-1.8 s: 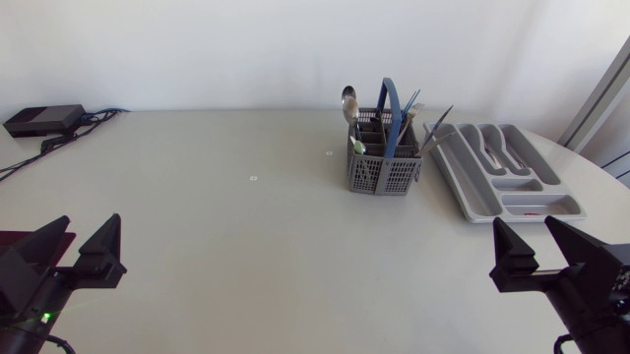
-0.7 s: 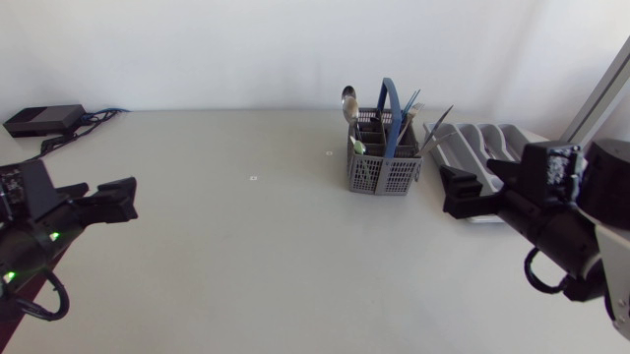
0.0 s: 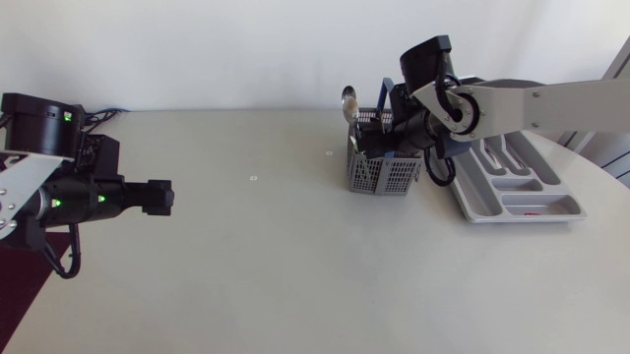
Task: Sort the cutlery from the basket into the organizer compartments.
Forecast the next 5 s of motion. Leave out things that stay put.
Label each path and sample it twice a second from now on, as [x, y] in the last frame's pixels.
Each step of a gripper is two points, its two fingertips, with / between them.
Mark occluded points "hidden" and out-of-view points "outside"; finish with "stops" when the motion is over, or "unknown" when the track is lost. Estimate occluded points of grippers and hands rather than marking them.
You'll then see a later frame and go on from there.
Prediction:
gray cutlery basket with blue handle: [383, 150] [380, 158] [377, 169] [376, 192] [375, 201] [375, 201] [376, 206] [332, 220] [294, 216] [302, 208] [307, 204]
large metal spoon: [354, 121] [348, 128] [341, 138] [331, 162] [327, 171] [327, 171] [328, 183] [280, 216] [251, 232] [259, 220] [264, 214]
large metal spoon: [357, 133] [351, 140] [346, 152] [343, 178] [342, 188] [342, 188] [344, 197] [307, 225] [285, 230] [291, 220] [296, 215]
robot's left gripper: [132, 201]/[178, 203] [138, 196]/[184, 199] [144, 196]/[189, 200] [177, 190]/[218, 204] [247, 170]/[263, 176] [310, 147]/[311, 148] [331, 180]/[331, 180] [281, 213]/[281, 213] [237, 234]/[237, 234] [255, 227]/[255, 227] [256, 218]/[258, 218]
robot's right gripper: [371, 149]/[405, 142] [380, 144]/[392, 142] [381, 172]/[388, 171] [391, 217]/[416, 204] [424, 254]/[441, 237] [419, 257]/[420, 256] [418, 240]/[418, 240] [389, 232]/[389, 232] [356, 201]/[356, 201] [363, 192]/[363, 192] [367, 189]/[367, 189]

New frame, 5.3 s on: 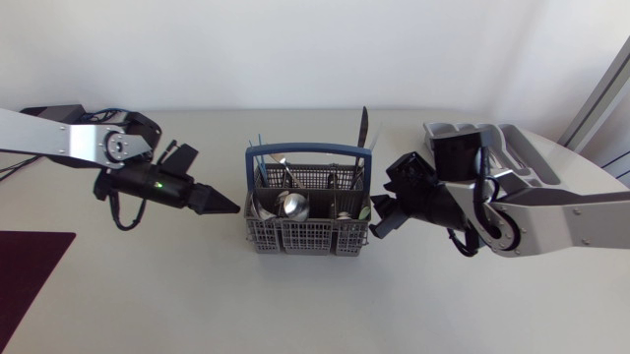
large metal spoon: [265, 215] [265, 215] hidden hidden [265, 215] [265, 215] [266, 212] [267, 206] hidden [256, 226] [262, 276]
robot's left gripper: [235, 213]/[240, 215] [194, 198]/[204, 214] [200, 226]/[211, 251] [201, 222]/[213, 248] [203, 226]/[216, 253] [205, 227]/[218, 253] [209, 229]/[222, 256] [211, 228]/[225, 256] [217, 212]/[233, 242] [239, 235]/[249, 273] [259, 281]/[260, 334]
robot's right gripper: [372, 201]/[386, 188] [390, 211]/[418, 188] [325, 196]/[359, 174] [268, 209]/[305, 188] [239, 223]/[269, 206] [249, 215]/[264, 206] [256, 207]/[258, 206] [251, 194]/[252, 193] [229, 148]/[230, 147] [245, 240]/[246, 239] [252, 286]/[253, 285]

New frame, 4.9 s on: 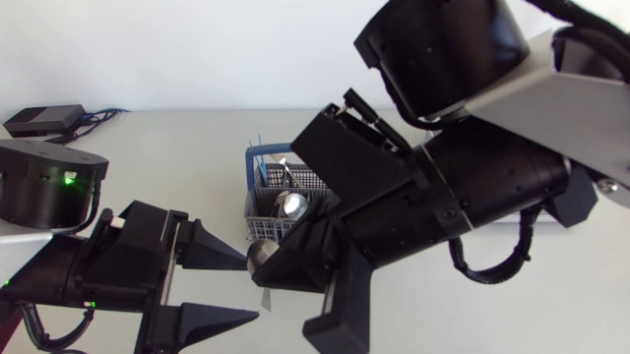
large metal spoon: [264, 273] [256, 287] [261, 297] [267, 320] [268, 308] [269, 242] [285, 206] [291, 190] [293, 208] [274, 177] [279, 177]
robot's left gripper: [256, 275]/[257, 327] [269, 294]/[268, 334] [274, 315]/[273, 335] [272, 350]/outside outside [273, 276]/[273, 276] [294, 248]/[294, 248] [290, 206]/[290, 206] [289, 239]/[289, 239] [285, 218]/[285, 218] [291, 225]/[291, 225]
robot's right gripper: [253, 283]/[253, 282] [245, 299]/[246, 298] [253, 310]/[254, 309] [261, 331]/[262, 329] [272, 343]/[278, 315] [304, 316]/[324, 250] [294, 265]/[326, 215] [299, 238]/[331, 201] [324, 210]/[356, 179] [310, 260]/[335, 220] [279, 272]/[300, 231]

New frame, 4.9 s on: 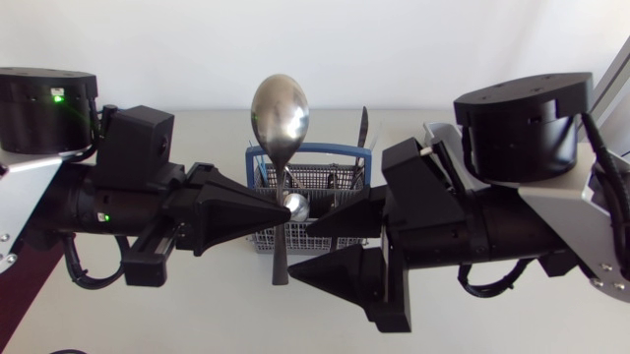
large metal spoon: [280, 179] [278, 168] [280, 158] [290, 144] [326, 131] [400, 122] [474, 113] [485, 124] [483, 132] [483, 137] [483, 143]
robot's left gripper: [291, 225]/[291, 225] [292, 217]/[292, 217] [293, 211]/[293, 211] [293, 202]/[293, 214] [265, 183]/[273, 211] [241, 174]/[271, 208] [239, 175]/[270, 212] [236, 179]/[266, 219] [236, 183]/[265, 225] [237, 185]/[267, 229] [236, 187]/[266, 231]
robot's right gripper: [284, 275]/[305, 233] [268, 259]/[285, 227] [266, 250]/[272, 239] [270, 245]/[270, 244] [335, 195]/[335, 195] [475, 138]/[475, 138] [494, 141]/[494, 141] [490, 153]/[490, 153] [491, 160]/[491, 160] [487, 166]/[488, 166] [482, 160]/[502, 155]

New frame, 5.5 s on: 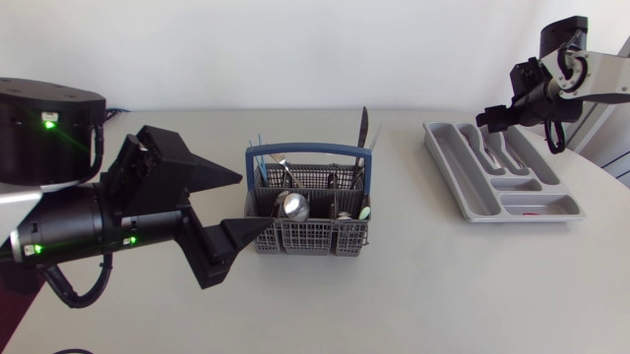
large metal spoon: [297, 216] [297, 216] [297, 216] [297, 216] [298, 216] [298, 210] [291, 188] [296, 192] [316, 235] [336, 277] [344, 302]
robot's left gripper: [243, 186]/[274, 233] [253, 194]/[285, 236] [267, 200]/[298, 217] [286, 212]/[308, 221] [292, 217]/[301, 220] [298, 209]/[298, 209] [274, 168]/[274, 168] [287, 223]/[287, 223] [305, 299]/[305, 299] [304, 321]/[304, 321] [303, 330]/[303, 330]
robot's right gripper: [490, 129]/[519, 124] [451, 164]/[481, 154] [424, 183]/[456, 168] [419, 192]/[450, 177] [420, 198]/[451, 183] [422, 198]/[453, 182] [427, 190]/[460, 173] [432, 205]/[464, 178] [409, 260]/[427, 219] [387, 307]/[392, 265] [373, 309]/[374, 287]

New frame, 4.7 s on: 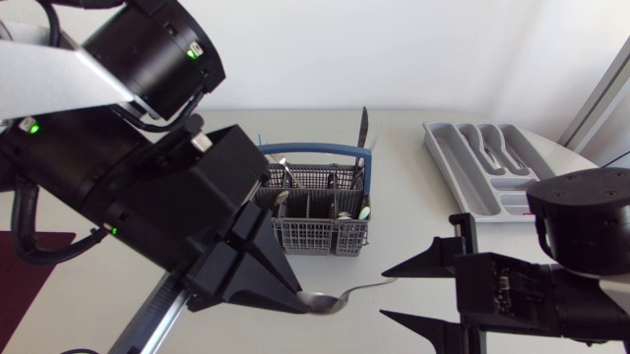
large metal spoon: [345, 294] [344, 307] [349, 279] [390, 214] [461, 136] [481, 132] [478, 135] [481, 137] [481, 145] stops
robot's left gripper: [302, 324]/[302, 324] [299, 331]/[299, 331] [322, 190]/[314, 252] [278, 121]/[295, 167] [265, 140]/[290, 184] [267, 153]/[292, 198] [263, 166]/[290, 213] [258, 172]/[284, 219] [257, 175]/[282, 223] [254, 178]/[280, 226] [263, 184]/[288, 238]
robot's right gripper: [380, 315]/[382, 277] [373, 306]/[374, 299] [381, 312]/[381, 312] [424, 253]/[424, 253] [502, 153]/[502, 153] [498, 166]/[498, 166] [493, 150]/[493, 150] [493, 147]/[493, 147] [490, 160]/[490, 160] [483, 160]/[492, 155] [495, 131]/[522, 120]

